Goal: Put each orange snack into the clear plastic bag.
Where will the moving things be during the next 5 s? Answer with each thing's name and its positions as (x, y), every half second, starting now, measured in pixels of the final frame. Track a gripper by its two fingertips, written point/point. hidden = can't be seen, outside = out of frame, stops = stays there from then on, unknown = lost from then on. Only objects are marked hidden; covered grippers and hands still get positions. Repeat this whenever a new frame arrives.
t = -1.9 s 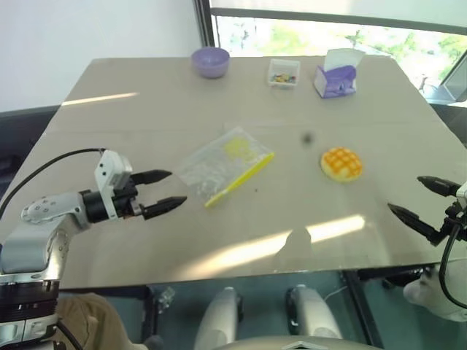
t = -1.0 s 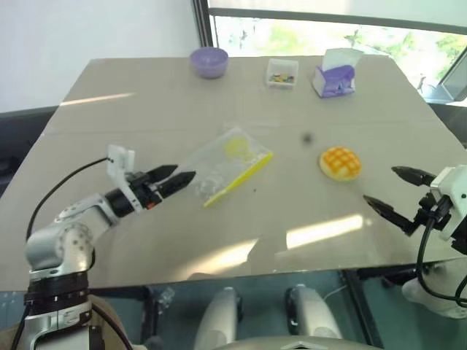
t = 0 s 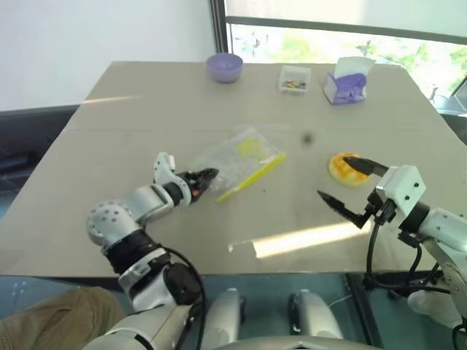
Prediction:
clear plastic bag with yellow zipper: (237, 164) (242, 151) (246, 138) (250, 133) (260, 132) (272, 133) (273, 136) (274, 136) (276, 126) (275, 138) (277, 147)
round orange bun: (349, 168) (348, 167) (346, 165) (345, 164) (342, 162) (340, 162) (339, 163) (343, 163) stops
left gripper: (209, 182)/(219, 171) (221, 162)/(227, 154) (232, 141)/(235, 137) (232, 137)/(235, 135) (224, 146)/(228, 144) (231, 153)/(237, 157) (250, 145)/(260, 157) (259, 147)/(264, 152) (250, 134)/(252, 137) (242, 134)/(245, 136) (243, 140)/(245, 143)
right gripper: (317, 191)/(343, 158) (304, 172)/(319, 146) (290, 153)/(294, 133) (286, 136)/(286, 128) (291, 121)/(293, 117) (301, 112)/(304, 108) (299, 113)/(302, 110) (299, 114)/(302, 111) (300, 117)/(303, 113) (306, 144)/(313, 136) (315, 162)/(319, 158)

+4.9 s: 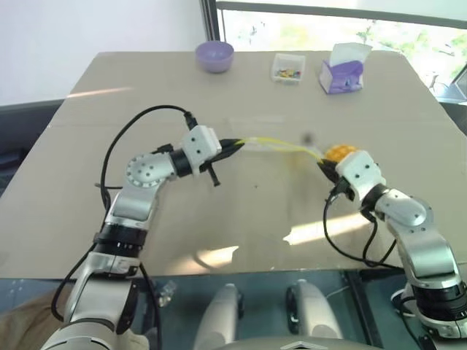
clear plastic bag with yellow zipper: (277, 147) (277, 146) (276, 144) (274, 139) (271, 137) (272, 144) (283, 151) (279, 151) stops
left gripper: (243, 140)/(245, 143) (242, 140)/(244, 143) (241, 140)/(243, 143) (243, 143)/(245, 146) (248, 157)/(250, 160) (250, 166)/(252, 168) (250, 166)/(252, 169) (245, 158)/(247, 161) (245, 153)/(248, 156) (249, 152)/(251, 155) (250, 152)/(252, 155)
right gripper: (317, 163)/(321, 160) (307, 157)/(311, 154) (295, 151)/(298, 147) (279, 145)/(282, 141) (276, 144)/(279, 141) (273, 147)/(277, 144) (282, 163)/(286, 160) (286, 173)/(289, 170) (287, 164)/(290, 161) (281, 155)/(284, 152) (276, 160)/(279, 157)

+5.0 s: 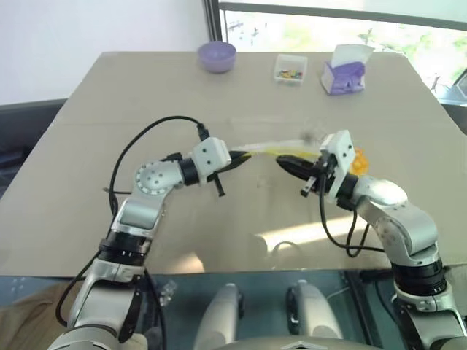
clear plastic bag with yellow zipper: (278, 149) (279, 148) (276, 147) (275, 146) (275, 146) (274, 144) (278, 141) (285, 139) (277, 147) stops
left gripper: (250, 152)/(252, 155) (251, 155)/(253, 157) (253, 162)/(255, 166) (255, 163)/(257, 167) (257, 164)/(259, 168) (259, 165)/(262, 169) (263, 164)/(266, 169) (263, 157)/(265, 161) (256, 153)/(258, 156) (255, 160)/(257, 163) (255, 155)/(257, 159)
right gripper: (276, 160)/(279, 157) (287, 157)/(290, 155) (275, 150)/(278, 147) (277, 148)/(280, 145) (278, 146)/(282, 143) (280, 146)/(284, 142) (287, 146)/(293, 142) (302, 146)/(306, 139) (294, 160)/(296, 154) (282, 160)/(285, 157) (283, 168)/(303, 144)

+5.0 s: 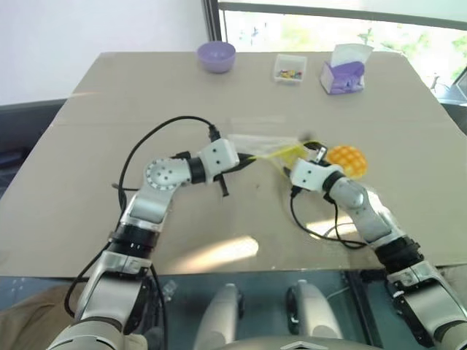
clear plastic bag with yellow zipper: (277, 149) (278, 141) (278, 139) (277, 138) (281, 140) (276, 143) (271, 154) (275, 150) (274, 147) (274, 146) (273, 142)
round orange bun: (347, 162) (347, 162) (346, 160) (346, 159) (313, 148) (296, 147) (289, 152) (289, 155) (287, 157) (287, 157) (289, 153)
left gripper: (255, 155)/(257, 159) (250, 149)/(252, 152) (247, 146)/(250, 149) (245, 143)/(248, 146) (250, 143)/(254, 146) (262, 157)/(265, 161) (265, 169)/(269, 174) (252, 146)/(255, 150) (250, 135)/(252, 139) (251, 134)/(254, 137) (252, 132)/(256, 135)
right gripper: (283, 168)/(303, 144) (294, 157)/(315, 127) (317, 160)/(335, 141) (340, 163)/(355, 155) (306, 156)/(321, 144) (290, 155)/(304, 144) (284, 162)/(299, 149) (294, 171)/(311, 145) (299, 179)/(315, 148) (299, 182)/(315, 153) (303, 173)/(312, 160)

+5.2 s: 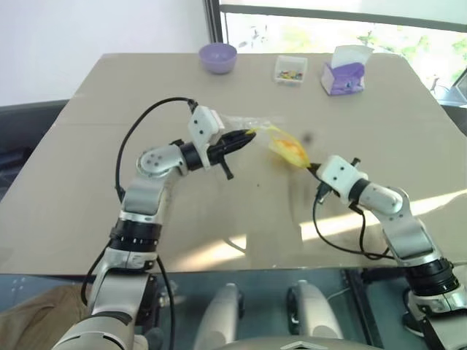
clear plastic bag with yellow zipper: (271, 140) (296, 88) (284, 128) (301, 142) (298, 152) (293, 161) (291, 163) (291, 159) stops
round orange bun: (290, 151) (318, 87) (298, 142) (306, 157) (308, 156) (304, 157) stops
left gripper: (253, 131)/(256, 134) (252, 94)/(255, 97) (262, 98)/(266, 101) (268, 125)/(272, 128) (265, 145)/(268, 148) (264, 167)/(266, 171) (263, 171)/(265, 174) (265, 163)/(267, 166) stops
right gripper: (307, 167)/(310, 163) (347, 90)/(350, 85) (329, 150)/(332, 146) (350, 136)/(352, 132) (345, 154)/(351, 144) (335, 182)/(346, 164) (286, 179)/(296, 155) (276, 176)/(282, 157) (272, 168)/(276, 154) (272, 164)/(275, 154) (274, 165)/(276, 157)

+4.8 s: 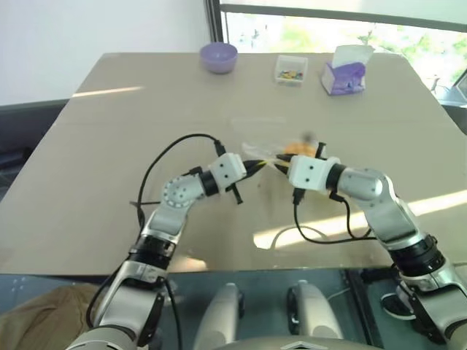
clear plastic bag with yellow zipper: (291, 158) (291, 159) (291, 158) (291, 158) (292, 159) (291, 158) (290, 157) (290, 157) (293, 150) (297, 132) (289, 160)
round orange bun: (301, 157) (301, 157) (301, 157) (301, 157) (302, 157) (303, 157) (303, 157) (303, 157) (304, 149) (304, 147) (303, 157)
left gripper: (264, 160)/(266, 163) (265, 161)/(267, 164) (265, 161)/(267, 164) (266, 162)/(268, 165) (266, 162)/(268, 165) (265, 161)/(266, 165) (262, 160)/(263, 165) (260, 160)/(261, 165) (255, 147)/(257, 151) (252, 106)/(255, 109) (257, 171)/(258, 175)
right gripper: (274, 164)/(276, 155) (273, 167)/(275, 159) (273, 162)/(275, 154) (272, 164)/(274, 155) (275, 168)/(276, 162) (289, 170)/(289, 164) (316, 168)/(317, 163) (332, 174)/(333, 169) (343, 156)/(345, 150) (347, 116)/(350, 110) (335, 176)/(336, 171)

